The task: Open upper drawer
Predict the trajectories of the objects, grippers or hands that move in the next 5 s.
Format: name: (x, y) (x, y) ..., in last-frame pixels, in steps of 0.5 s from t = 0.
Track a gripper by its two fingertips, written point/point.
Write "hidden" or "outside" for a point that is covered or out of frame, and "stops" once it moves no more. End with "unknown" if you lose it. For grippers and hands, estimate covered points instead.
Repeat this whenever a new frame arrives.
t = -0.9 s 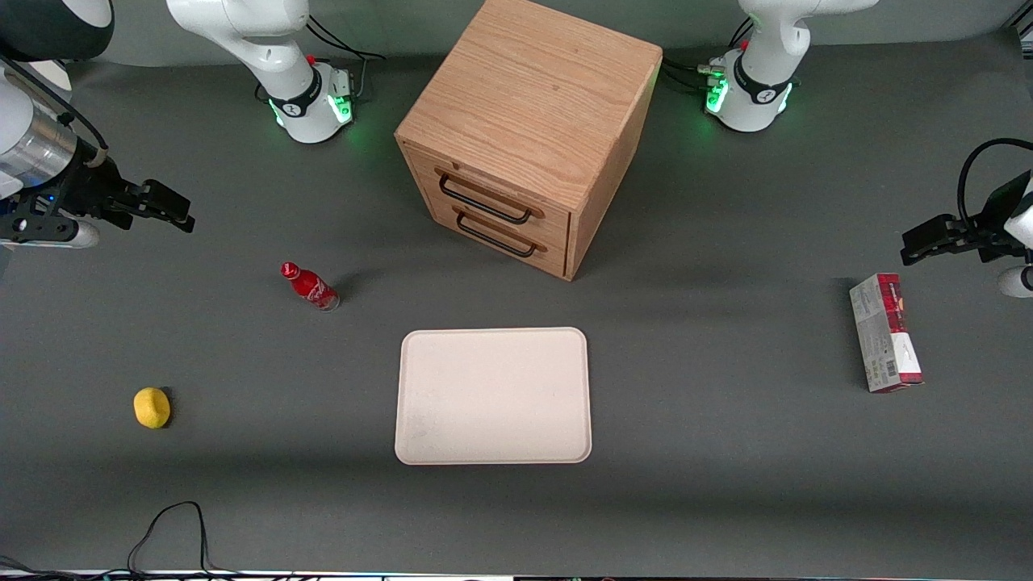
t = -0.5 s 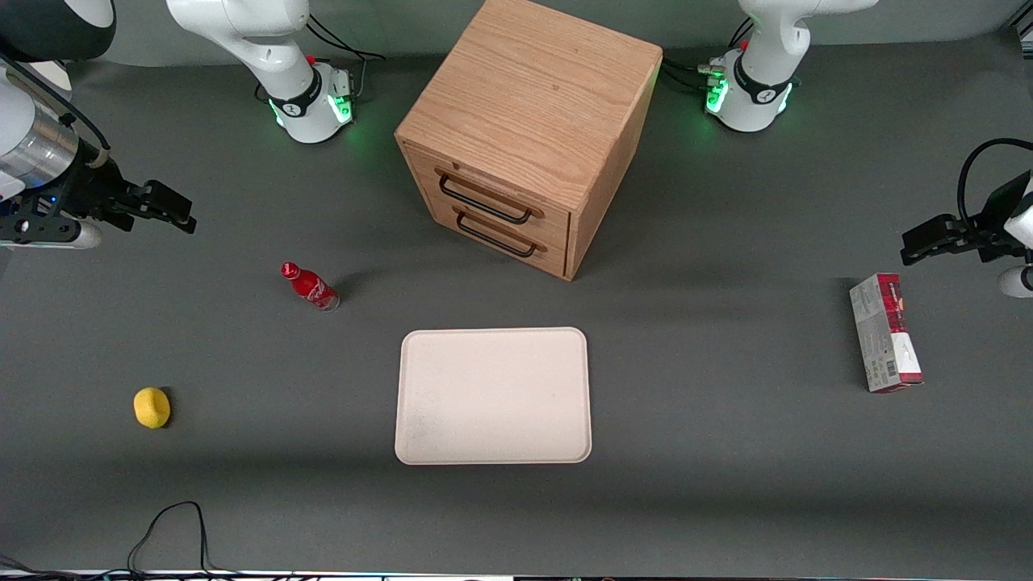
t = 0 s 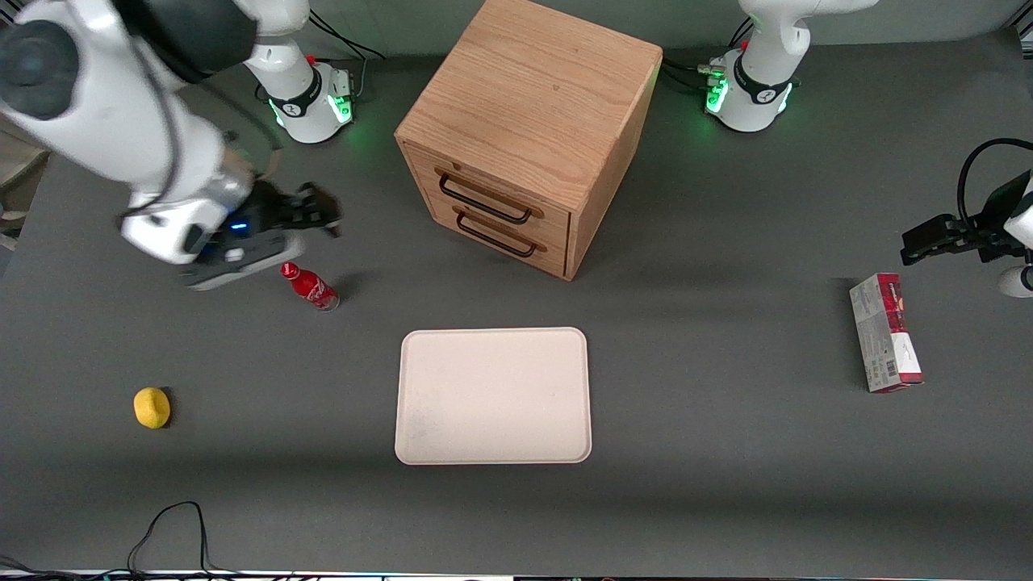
upper wooden drawer: (520, 142) (520, 142) (520, 142) (520, 142) (520, 142) (520, 142) (518, 145) (511, 157) (497, 181) (477, 216) (455, 255)
gripper: (274, 254)/(333, 233) (409, 218)/(450, 175) (446, 243)/(477, 200) (456, 248)/(485, 207) (452, 243)/(480, 202) (450, 241)/(477, 198) (457, 257)/(481, 212) (450, 260)/(473, 214) (422, 293)/(445, 247) (397, 332)/(424, 286) (348, 368)/(383, 323)

